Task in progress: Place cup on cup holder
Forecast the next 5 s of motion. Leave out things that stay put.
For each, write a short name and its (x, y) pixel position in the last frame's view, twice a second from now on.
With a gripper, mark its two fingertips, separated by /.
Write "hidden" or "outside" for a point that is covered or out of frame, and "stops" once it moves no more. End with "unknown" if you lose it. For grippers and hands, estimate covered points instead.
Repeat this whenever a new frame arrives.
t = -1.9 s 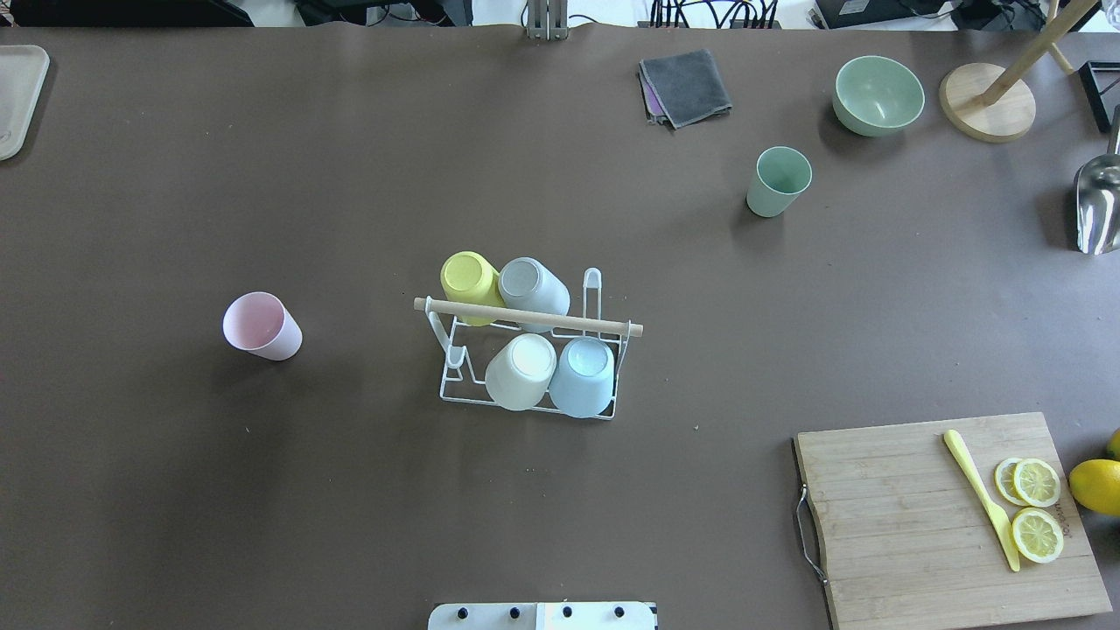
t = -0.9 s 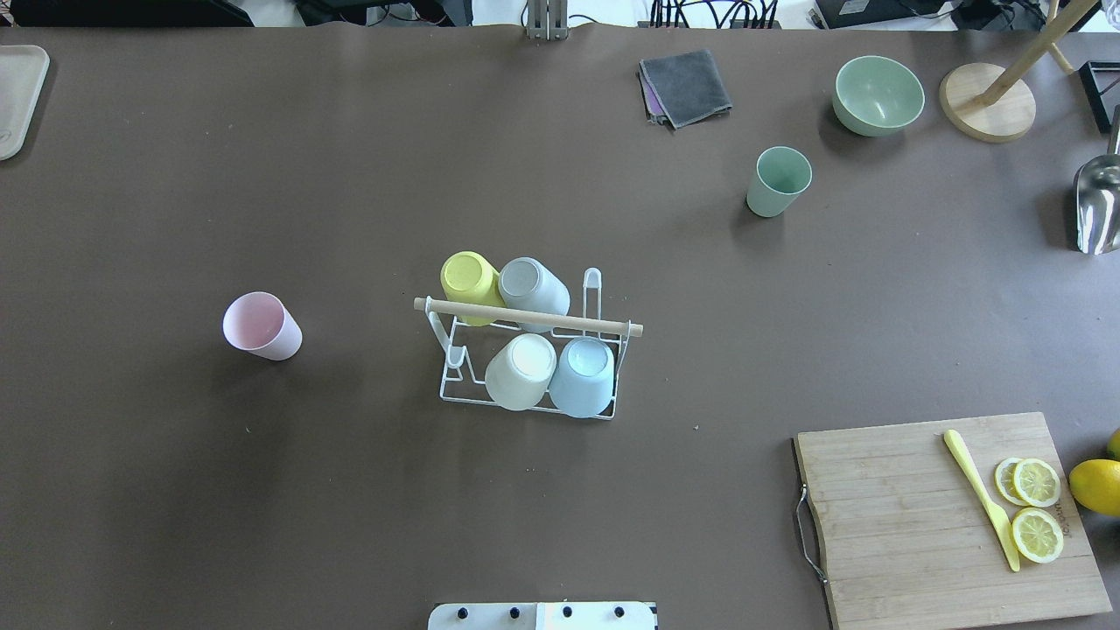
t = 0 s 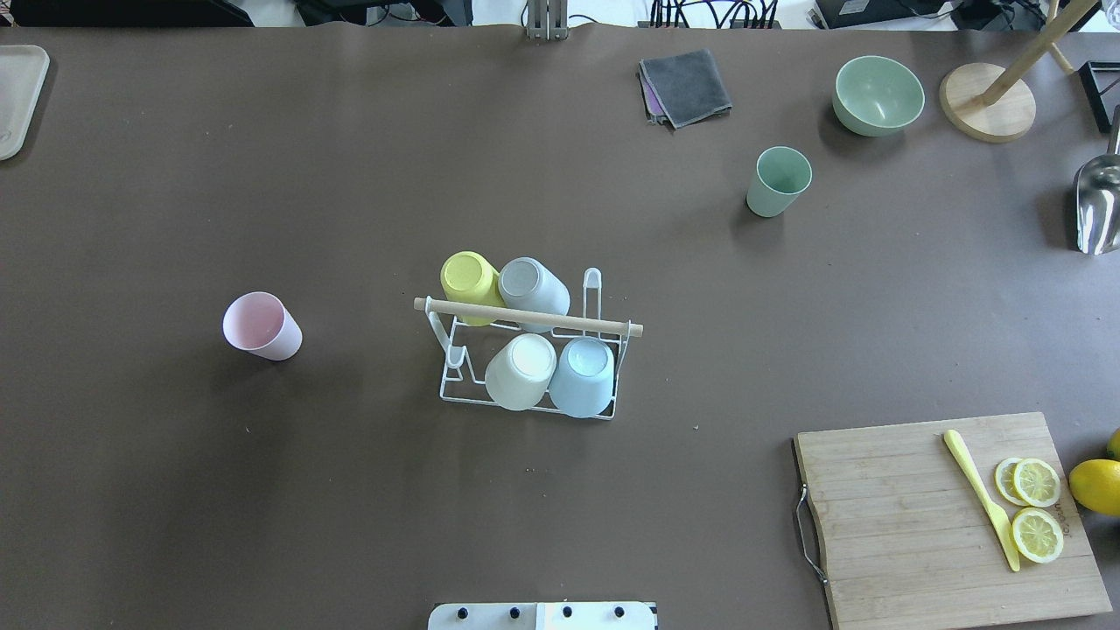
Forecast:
robot's left gripper: outside outside outside outside outside outside (20, 221)/(100, 232) (48, 223)/(132, 238) (78, 250)/(163, 267) (121, 262)/(193, 289) (183, 265)/(244, 294)
robot's right gripper: outside outside outside outside outside outside outside (1049, 215)/(1116, 203) (939, 203)/(1001, 187) (874, 157)/(935, 142) (813, 116)/(873, 104)

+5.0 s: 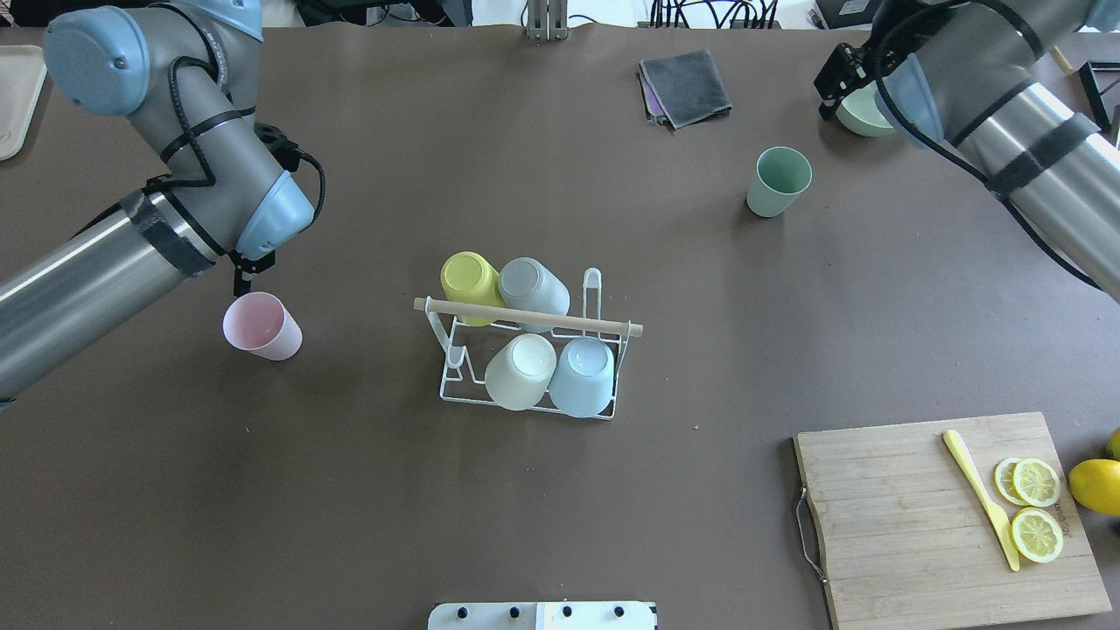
pink cup: (263, 326) (263, 326) (263, 326) (264, 327) (262, 328) (251, 323) (242, 313) (238, 312) (226, 319) (259, 324) (349, 329)
robot's left gripper: (184, 265)/(245, 294) (230, 283)/(289, 306) (247, 293)/(303, 319) (245, 311)/(301, 338) (225, 327)/(278, 355) (215, 325)/(258, 349) (220, 294)/(258, 319) (215, 304)/(242, 337) (215, 309)/(239, 346) (252, 315)/(274, 358) (351, 311)/(385, 355)
robot's right gripper: (813, 116)/(872, 103) (754, 106)/(813, 90) (735, 109)/(794, 93) (732, 148)/(787, 131) (730, 159)/(784, 144) (735, 181)/(789, 165) (736, 191)/(789, 172) (748, 198)/(798, 173) (744, 201)/(794, 175) (736, 209)/(785, 183) (738, 212)/(786, 186)

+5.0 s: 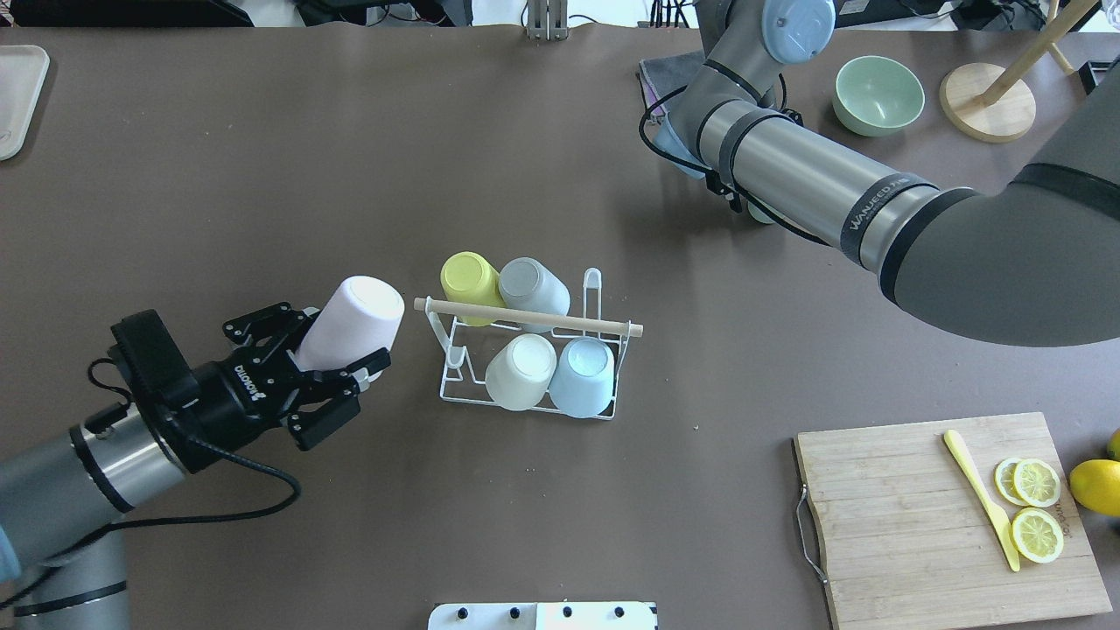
pink cup: (350, 329) (416, 328) (422, 323) (428, 317) (438, 318) (442, 320) (445, 326) (454, 360) (458, 376) stops
mint green cup: (777, 185) (777, 185) hidden hidden (770, 145) (758, 99) (757, 36) hidden hidden (669, 2) (601, 35)
robot's left gripper: (352, 311)/(386, 355) (414, 316)/(455, 355) (420, 313)/(463, 350) (424, 301)/(468, 334) (434, 303)/(477, 335) (434, 306)/(476, 337) (436, 311)/(478, 343) (423, 311)/(480, 354) (390, 290)/(449, 335) (303, 231)/(358, 282) (104, 193)/(169, 214)
robot's right gripper: (738, 212)/(786, 186) (746, 213)/(793, 185) (755, 211)/(801, 180) (763, 211)/(796, 186) (766, 175)/(801, 151) (741, 119)/(775, 93) (730, 49)/(766, 25) outside outside outside (563, 69)/(591, 51)

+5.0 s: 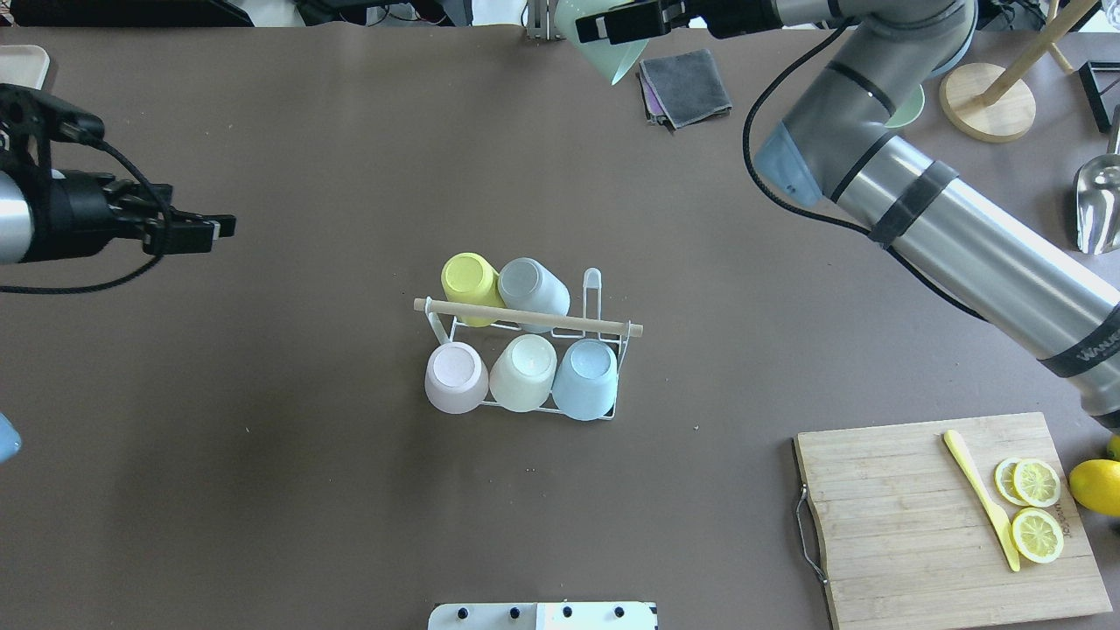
mint green cup: (600, 35) (582, 153) (564, 210) (559, 224) (566, 236) (572, 247) (577, 249) (582, 251) (585, 253) (588, 260) (595, 280)
robot's left gripper: (102, 193)/(167, 213) outside/(24, 208) outside outside outside outside outside stops
robot's right gripper: (563, 71)/(591, 52) (560, 175)/(585, 145) (530, 232)/(558, 195) (534, 236)/(562, 200) (542, 256)/(567, 220) (550, 262)/(574, 227) (555, 263)/(579, 228) (559, 264)/(582, 229) (562, 264)/(584, 229) (563, 265)/(585, 229) (568, 268)/(597, 220)

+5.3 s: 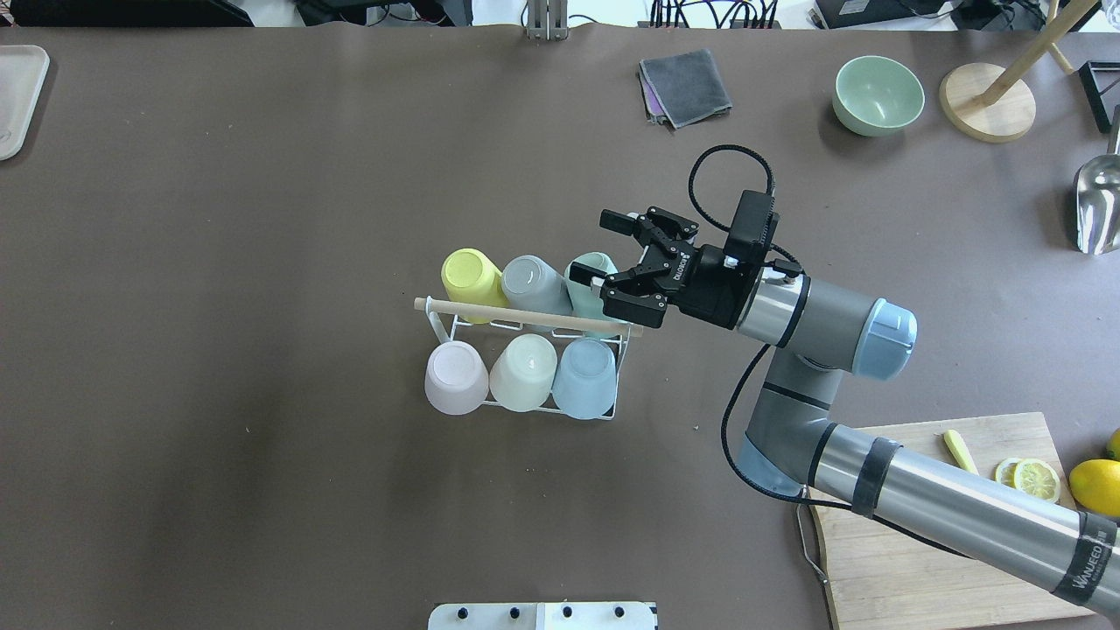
robot's right gripper: (570, 263)/(599, 214) (593, 202)/(625, 156) (606, 133)/(652, 96) (664, 143)/(716, 113) (783, 180)/(849, 158) (968, 202)/(1051, 183) outside outside outside stops

